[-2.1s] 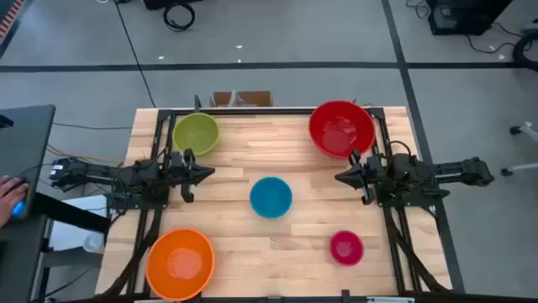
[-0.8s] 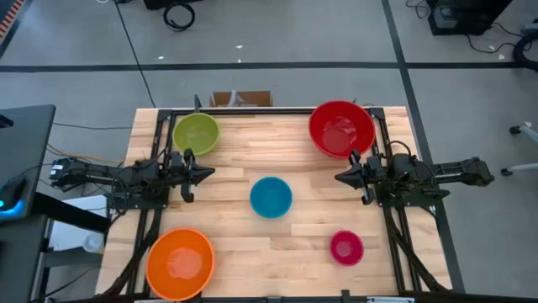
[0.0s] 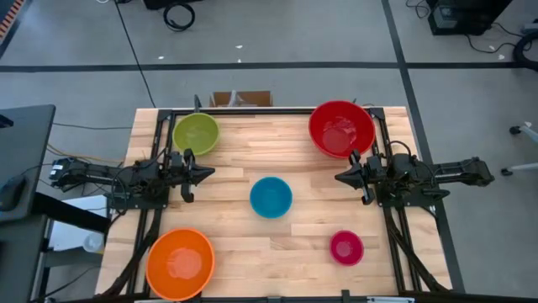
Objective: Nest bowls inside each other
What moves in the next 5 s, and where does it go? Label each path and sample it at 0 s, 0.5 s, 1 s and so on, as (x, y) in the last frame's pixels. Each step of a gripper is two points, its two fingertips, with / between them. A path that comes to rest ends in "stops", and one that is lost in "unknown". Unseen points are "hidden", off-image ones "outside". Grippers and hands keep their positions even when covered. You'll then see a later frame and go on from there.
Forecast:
orange bowl: (180, 264) (180, 264) (180, 264) (180, 264) (180, 264) (180, 264) (181, 263) (181, 261) (203, 237) (210, 229) (212, 227)
robot's left gripper: (215, 171)/(215, 171) (214, 169)/(214, 169) (211, 162)/(211, 162) (215, 156)/(215, 156) (227, 168)/(228, 171) (205, 207)/(205, 213) (187, 221)/(187, 228) (186, 227)/(187, 232) (200, 212)/(200, 213) (203, 201)/(203, 202) (204, 199)/(204, 200)
robot's right gripper: (336, 178)/(336, 177) (336, 178)/(336, 177) (335, 173)/(335, 173) (344, 143)/(343, 143) (329, 147)/(329, 147) (307, 159)/(311, 156) (294, 182)/(299, 176) (289, 184)/(294, 178) (284, 169)/(289, 162) (286, 165)/(291, 159) (268, 174)/(273, 168)

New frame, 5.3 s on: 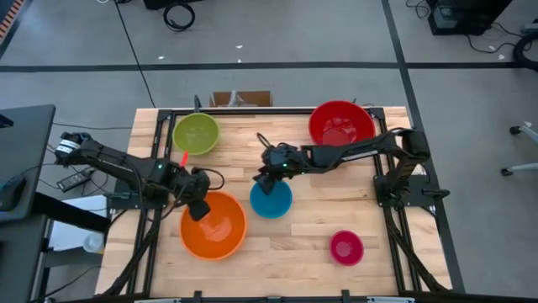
orange bowl: (213, 226) (221, 213) (229, 200) (238, 180) (248, 168) (265, 146) (302, 119) (326, 120) (331, 128) stops
large red bowl: (341, 129) (341, 129) (341, 129) (341, 129) (341, 129) (341, 129) (341, 129) (335, 128) (331, 128) stops
robot's left gripper: (203, 202)/(203, 202) (204, 197)/(205, 197) (213, 179)/(214, 180) (221, 161)/(221, 161) (232, 148)/(232, 149) (234, 141)/(238, 145) (223, 140)/(228, 144) (222, 140)/(228, 145) (219, 145)/(226, 148) (202, 155)/(209, 159) (197, 150)/(204, 156)
robot's right gripper: (252, 179)/(257, 172) (233, 188)/(238, 180) (241, 167)/(246, 158) (245, 149)/(250, 139) (253, 149)/(257, 140) (271, 138)/(273, 136) (324, 89)/(326, 88) (347, 115)/(349, 115) (346, 117)/(355, 117) (336, 103)/(344, 102) (325, 113)/(333, 112)

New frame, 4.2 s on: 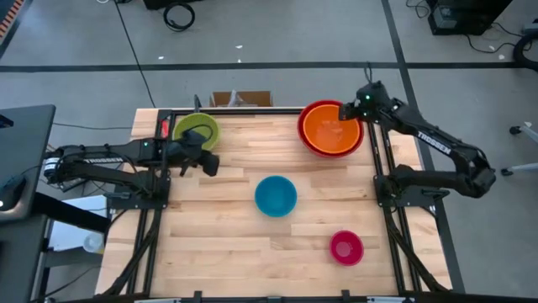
green bowl: (196, 134) (194, 132) (193, 131) (191, 129) (190, 126) (189, 125) (189, 125) (202, 125) (226, 122) (244, 121) (254, 124)
robot's left gripper: (211, 152)/(218, 156) (200, 158)/(207, 163) (204, 152)/(209, 158) (210, 159)/(210, 159) (222, 150)/(222, 150) (202, 137)/(211, 143) (199, 137)/(205, 143) (212, 144)/(212, 145) (218, 142)/(218, 142) (232, 137)/(232, 138) (242, 140)/(242, 141)
robot's right gripper: (343, 108)/(353, 108) (330, 108)/(338, 107) (324, 114)/(332, 113) (322, 117)/(330, 115) (317, 119)/(324, 118) (315, 122)/(322, 121) (313, 128)/(319, 126) (313, 124)/(320, 123) (291, 121)/(296, 117) (267, 110)/(274, 103) (269, 117)/(274, 113)

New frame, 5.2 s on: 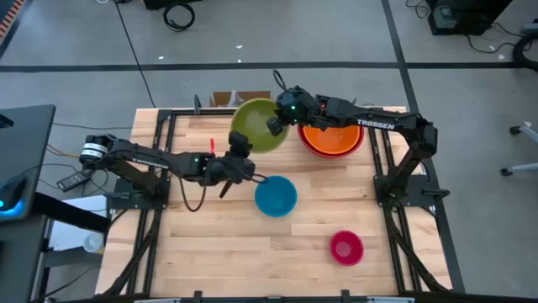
green bowl: (259, 125) (308, 114) (320, 123) (330, 130) stops
blue bowl: (276, 196) (276, 196) (276, 196) (276, 196) (274, 196) (272, 191) (278, 166) (292, 149) (313, 136) (329, 130) (333, 132)
robot's left gripper: (250, 143)/(250, 146) (240, 133)/(249, 146) (243, 145)/(250, 155) (255, 162)/(261, 172) (261, 176)/(266, 185) (267, 175)/(268, 176) (270, 148)/(270, 149) (276, 135)/(278, 138) (266, 140)/(271, 146) (264, 142)/(270, 147) (260, 142)/(266, 148)
robot's right gripper: (275, 113)/(276, 112) (324, 102)/(325, 102) (343, 123)/(344, 123) (340, 120)/(349, 120) (325, 121)/(334, 120) (311, 144)/(318, 141) (290, 157)/(296, 152) (292, 153)/(293, 152) (328, 127)/(330, 126) (337, 130)/(342, 129) (342, 123)/(353, 122)

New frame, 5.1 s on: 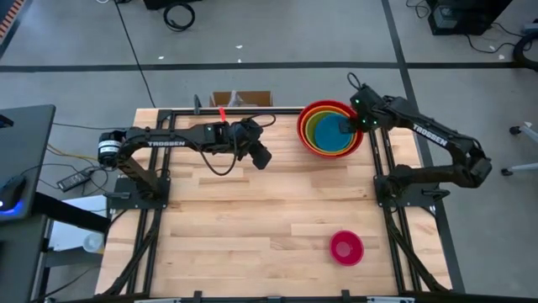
small pink bowl: (346, 247) (346, 247) (346, 247) (346, 247) (346, 247) (346, 247) (327, 209) (319, 169) (324, 135) stops
robot's left gripper: (260, 142)/(266, 148) (262, 140)/(267, 147) (259, 144)/(264, 150) (255, 136)/(260, 142) (249, 134)/(254, 139) (254, 142)/(260, 148) (257, 142)/(262, 148) (259, 144)/(264, 149) (260, 147)/(266, 153) (260, 147)/(265, 152) (252, 130)/(255, 135)
robot's right gripper: (346, 127)/(356, 126) (341, 137)/(346, 136) (344, 131)/(349, 131) (354, 194)/(357, 191) (348, 229)/(349, 222) (349, 242)/(349, 233) (332, 220)/(332, 219) (325, 140)/(326, 140) (331, 133)/(333, 132) (331, 131)/(336, 131) (313, 127)/(313, 126)

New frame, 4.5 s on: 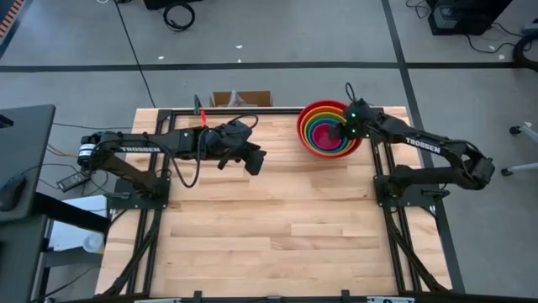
robot's left gripper: (260, 147)/(265, 152) (252, 130)/(255, 135) (233, 151)/(233, 151) (214, 157)/(214, 157) (216, 165)/(216, 165) stops
robot's right gripper: (331, 131)/(336, 131) (313, 127)/(313, 126) (327, 162)/(327, 162) (349, 154)/(349, 154) (347, 163)/(347, 163) (339, 170)/(339, 170) (336, 172)/(336, 172) stops

